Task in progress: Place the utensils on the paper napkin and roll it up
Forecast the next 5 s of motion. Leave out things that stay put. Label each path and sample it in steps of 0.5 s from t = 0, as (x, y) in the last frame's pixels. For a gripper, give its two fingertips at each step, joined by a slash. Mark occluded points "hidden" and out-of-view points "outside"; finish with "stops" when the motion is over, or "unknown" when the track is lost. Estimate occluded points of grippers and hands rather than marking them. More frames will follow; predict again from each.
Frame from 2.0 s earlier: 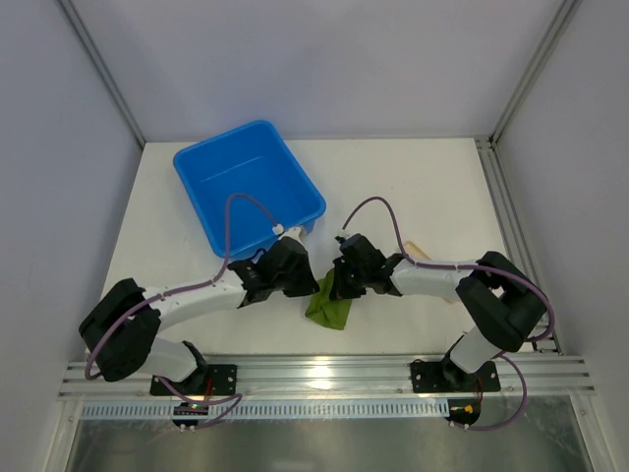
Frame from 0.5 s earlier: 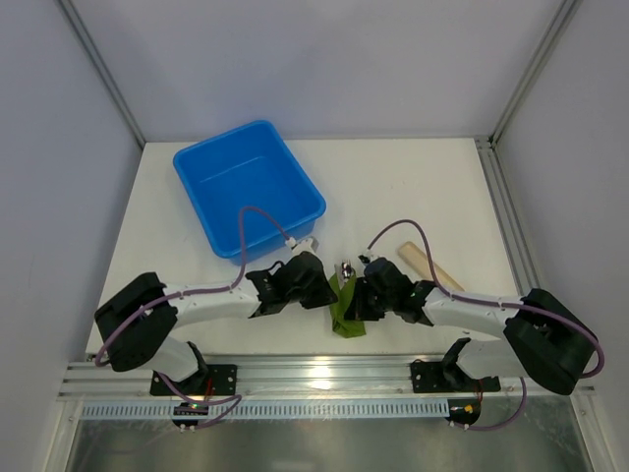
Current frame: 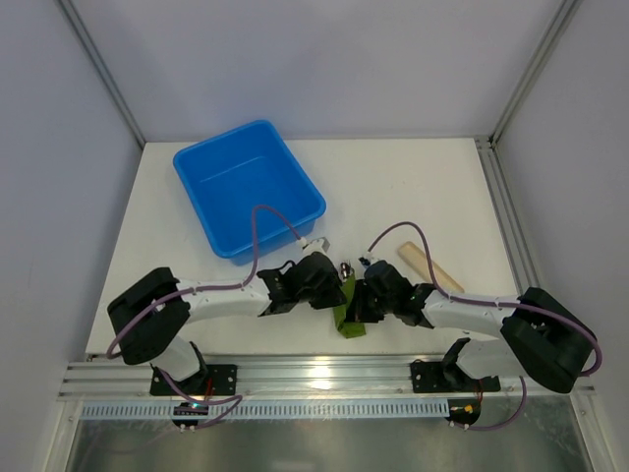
green paper napkin: (348, 308) (354, 307) (356, 307) (356, 307) (357, 308) (361, 308) (364, 307) (367, 307) stops
robot's left gripper: (345, 299)/(345, 299) (356, 298)/(356, 298) (358, 299)/(358, 299) (360, 299)/(360, 299) (365, 299)/(366, 299) (371, 299)/(371, 299) (371, 299)/(371, 299) (375, 297)/(375, 297) stops
robot's right gripper: (345, 318)/(345, 318) (351, 320)/(351, 320) (361, 319)/(361, 319) (364, 327)/(364, 327) (364, 332)/(364, 332) (364, 332)/(364, 332) (376, 330)/(383, 331) (380, 318)/(395, 319) (375, 315)/(390, 315) (381, 311)/(382, 311) (384, 314)/(384, 314)

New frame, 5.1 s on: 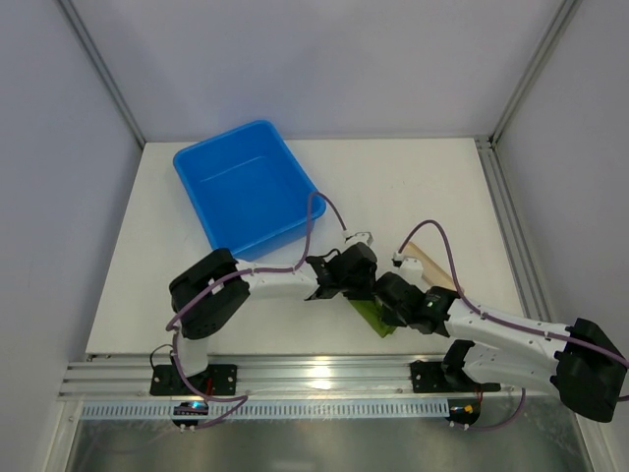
green paper napkin: (371, 308) (371, 309) (372, 309) (373, 310) (374, 309) (374, 309) (362, 311) (354, 312) stops
robot's left gripper: (372, 295)/(378, 295) (369, 291)/(369, 291) (374, 297)/(374, 297) (370, 304)/(370, 304) (371, 304)/(371, 304) (369, 304)/(370, 304) (354, 302)/(354, 302) (344, 313)/(344, 314) (356, 322)/(356, 322) (354, 324)/(354, 324) (360, 308)/(360, 308)
robot's right gripper: (385, 314)/(385, 314) (386, 316)/(386, 316) (387, 316)/(387, 316) (387, 316)/(387, 316) (390, 314)/(394, 314) (387, 313)/(388, 313) (368, 315)/(368, 315) stops

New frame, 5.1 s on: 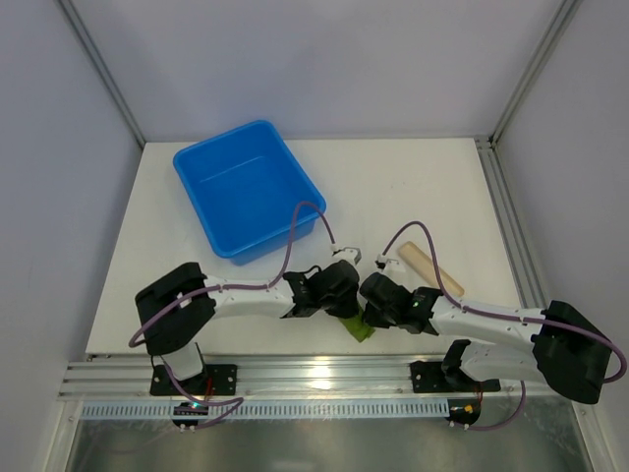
robot's right gripper: (364, 318)/(364, 318) (365, 318)/(365, 318) (365, 318)/(365, 318) (372, 318)/(377, 319) (382, 314)/(390, 315) (367, 301)/(367, 301) (369, 302)/(369, 302) (374, 304)/(374, 304) (371, 298)/(371, 298) (369, 304)/(369, 304) (372, 299)/(372, 299)

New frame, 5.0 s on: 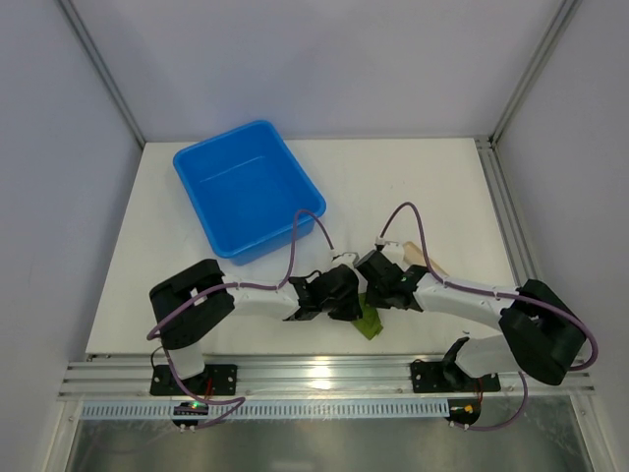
robot's right gripper: (372, 299)/(372, 299) (374, 301)/(374, 301) (375, 301)/(375, 301) (375, 301)/(375, 301) (377, 305)/(380, 305) (372, 303)/(372, 303) (374, 323)/(374, 323) (371, 324)/(380, 325) (364, 328)/(378, 330) (360, 327)/(366, 327) (360, 327)/(360, 327)

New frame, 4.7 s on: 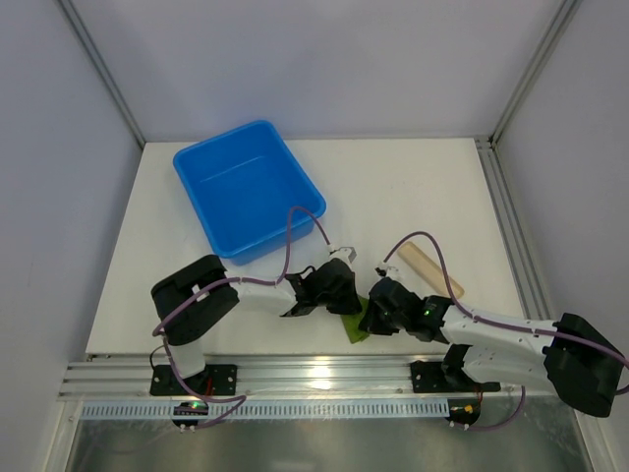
robot's left gripper: (360, 309)/(360, 309) (343, 303)/(348, 304) (312, 318)/(328, 316) (319, 319)/(340, 312) (327, 318)/(343, 302) (340, 313)/(349, 295) (348, 307)/(353, 293) (344, 316)/(355, 299) (352, 312)/(362, 296) (355, 308)/(363, 296) (353, 305)/(357, 299)

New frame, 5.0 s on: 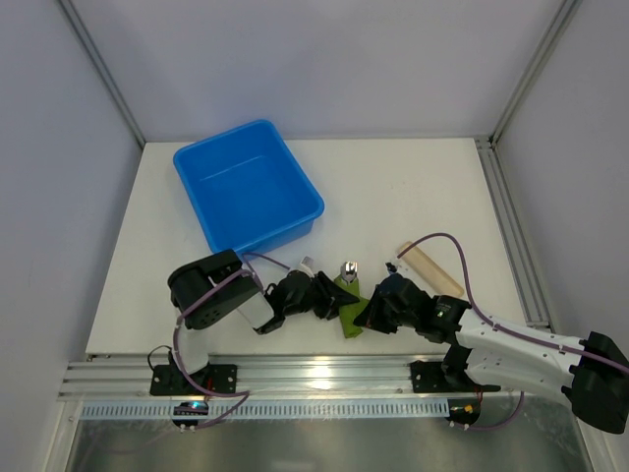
green paper napkin: (351, 307) (351, 308) (351, 307) (354, 318) (340, 312) (325, 305) (321, 301) (317, 299) (315, 300) stops
metal utensils: (350, 294) (349, 294) (346, 291) (350, 301) (337, 295) (323, 288) (319, 287) stops
robot's left gripper: (353, 305)/(357, 298) (352, 301)/(354, 298) (353, 296)/(354, 295) (356, 308)/(358, 307) (356, 302)/(358, 302) (329, 292)/(330, 293) (324, 291)/(326, 291) (324, 289)/(325, 289) (323, 289)/(324, 289) (325, 291)/(326, 292) (326, 294)/(327, 294)
robot's right gripper: (356, 322)/(356, 322) (357, 323)/(358, 323) (363, 320)/(375, 322) (374, 313)/(387, 315) (372, 311)/(384, 311) (354, 313)/(365, 308) (323, 314)/(337, 305) (312, 309)/(326, 301) (308, 311)/(320, 303) (310, 314)/(321, 305) (311, 317)/(317, 312)

